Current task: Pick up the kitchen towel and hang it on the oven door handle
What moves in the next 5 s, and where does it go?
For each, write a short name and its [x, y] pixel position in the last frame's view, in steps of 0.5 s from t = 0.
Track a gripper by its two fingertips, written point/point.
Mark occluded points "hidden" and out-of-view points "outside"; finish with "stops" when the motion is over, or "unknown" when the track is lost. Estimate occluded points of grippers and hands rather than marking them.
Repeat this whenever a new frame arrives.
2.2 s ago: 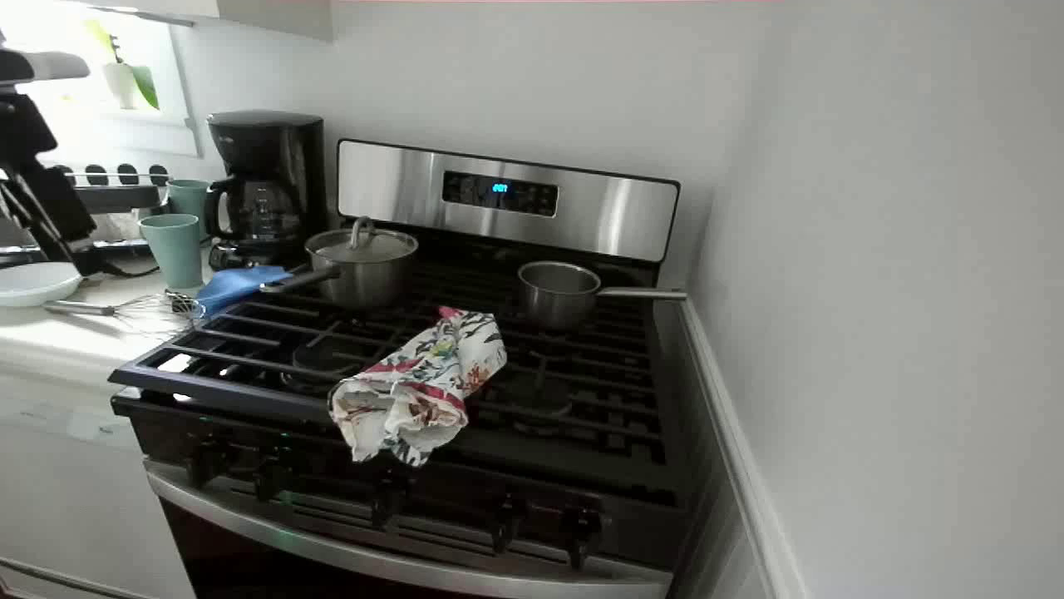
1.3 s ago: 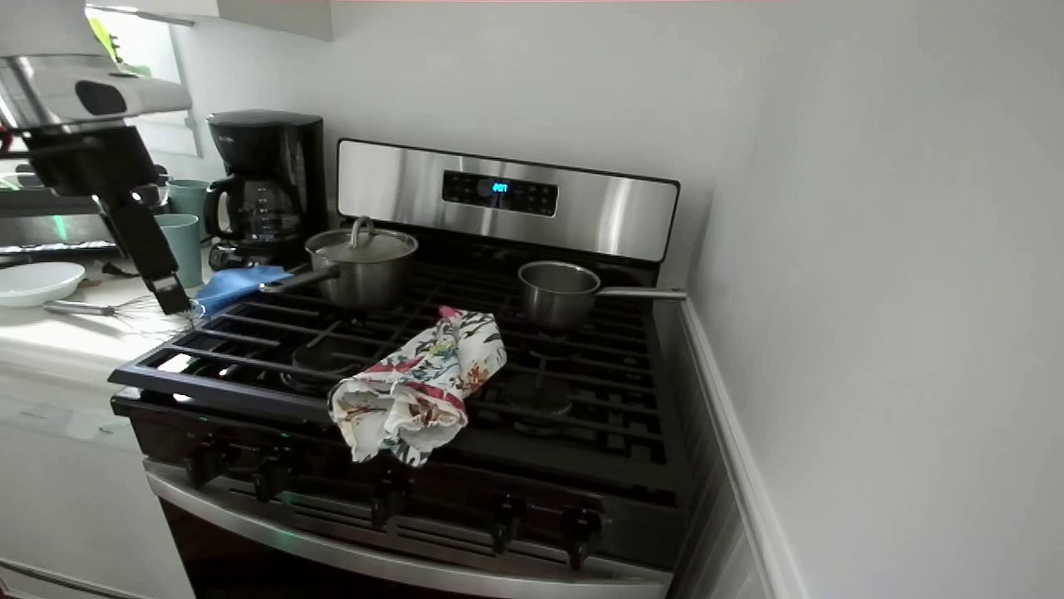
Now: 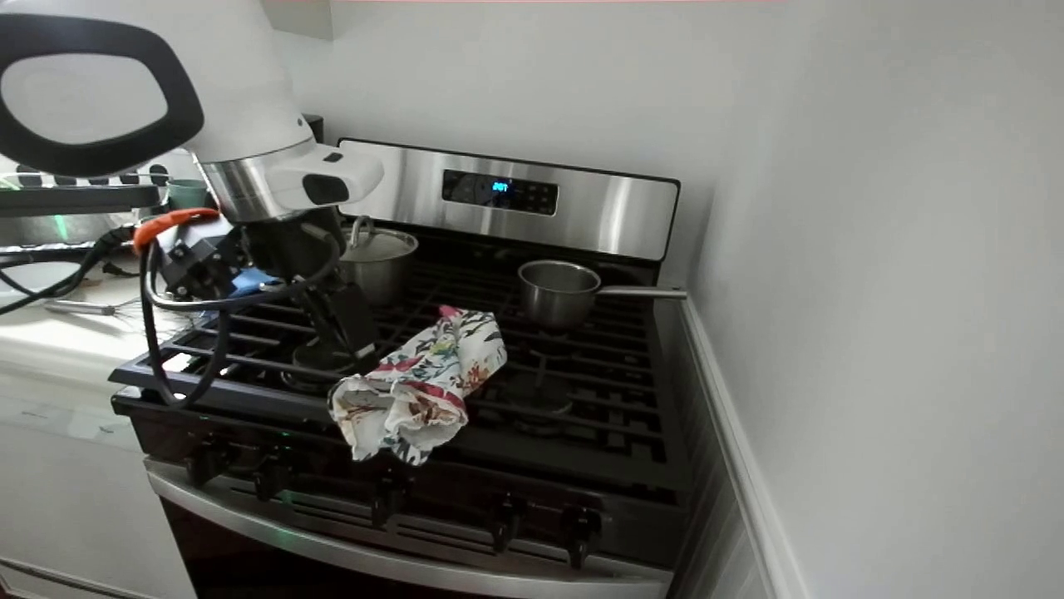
floral kitchen towel: [419, 383] [419, 383] [419, 383] [419, 384] [420, 386] [421, 387] [421, 383] [425, 370] [437, 315] [416, 236] [358, 195]
gripper: [369, 371]/[333, 341] [409, 398]/[373, 368] [420, 419]/[396, 399] [418, 399]/[414, 395] [432, 390]/[420, 377] [433, 389]/[422, 378] [446, 372]/[445, 371] [432, 317]/[429, 316] [394, 192]/[391, 192] [361, 35]/[358, 36] outside

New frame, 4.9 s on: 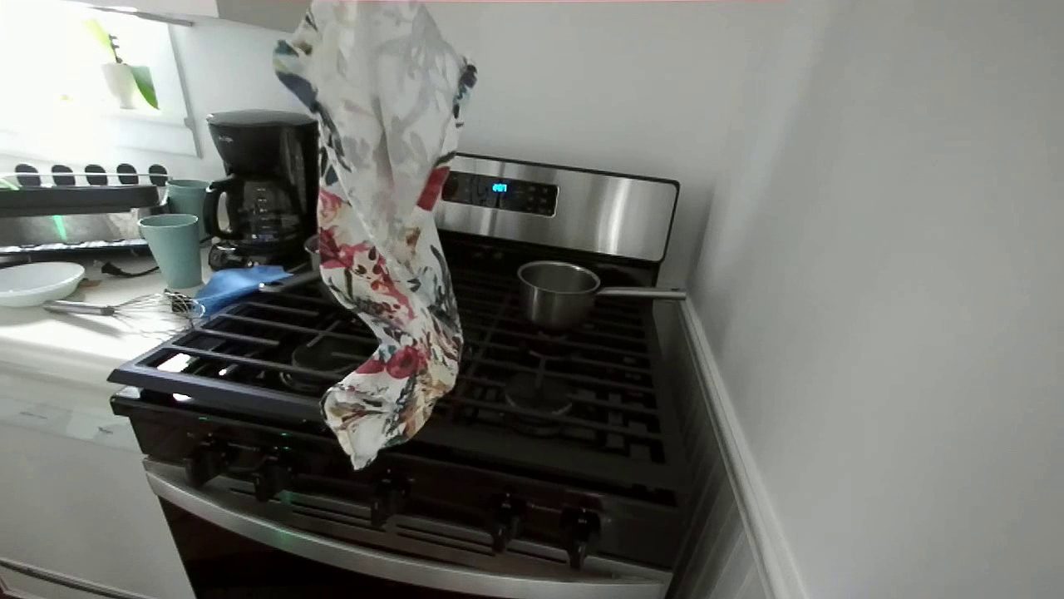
floral kitchen towel: [379, 196] [298, 190] [301, 196] [304, 208] [308, 237] [317, 262] [349, 271] [371, 268] [366, 273] [354, 316] [335, 332]
gripper: outside outside outside outside outside outside [334, 14]/[332, 15] outside [353, 7]/[351, 8] [343, 94]/[341, 95] [316, 168]/[314, 168]

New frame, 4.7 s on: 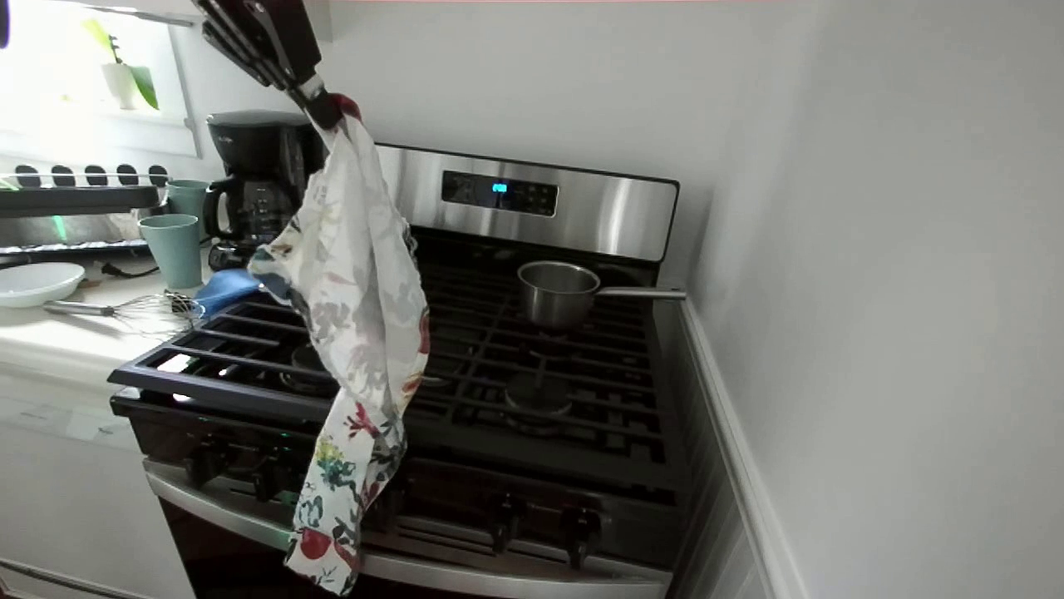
floral kitchen towel: [349, 333] [329, 331] [309, 320] [301, 259] [309, 236] [311, 285] [298, 340] [289, 388] [283, 423] [276, 455] [272, 504]
gripper: [336, 122]/[334, 122] [305, 183]/[302, 183] [292, 106]/[291, 105] [278, 7]/[278, 5] outside [306, 57]/[306, 55] [283, 145]/[282, 143] [268, 221]/[266, 219] [263, 258]/[261, 256] [246, 307]/[244, 305] [222, 377]/[219, 376]

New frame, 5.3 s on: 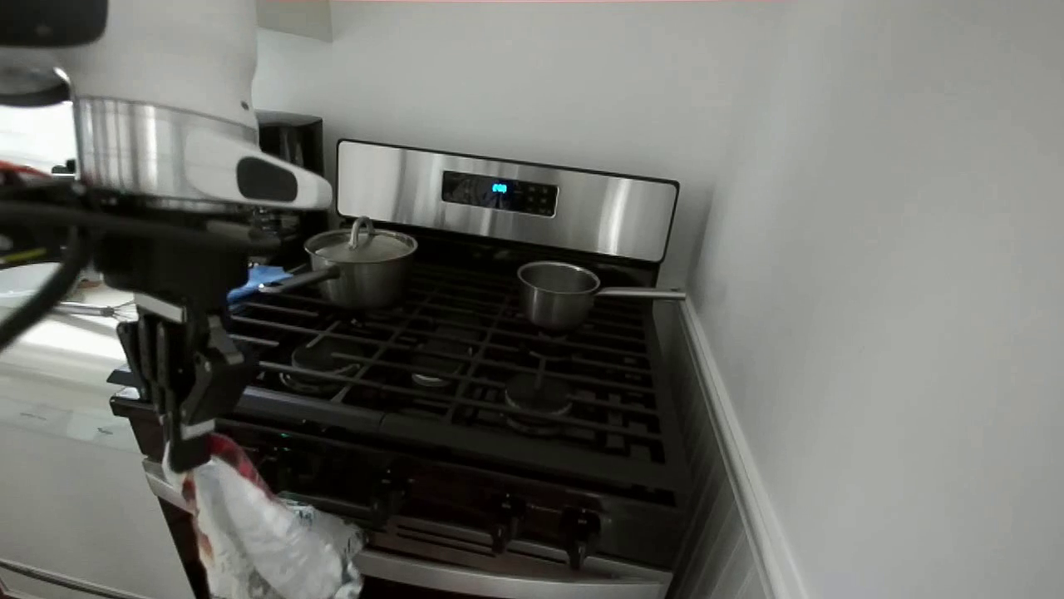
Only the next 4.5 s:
floral kitchen towel: [274, 546] [280, 574] [291, 581] [296, 584] hidden hidden hidden hidden [309, 586] [309, 586]
gripper: [194, 463]/[191, 461] outside/[138, 597] outside outside outside outside outside outside outside [305, 588]/[253, 526]

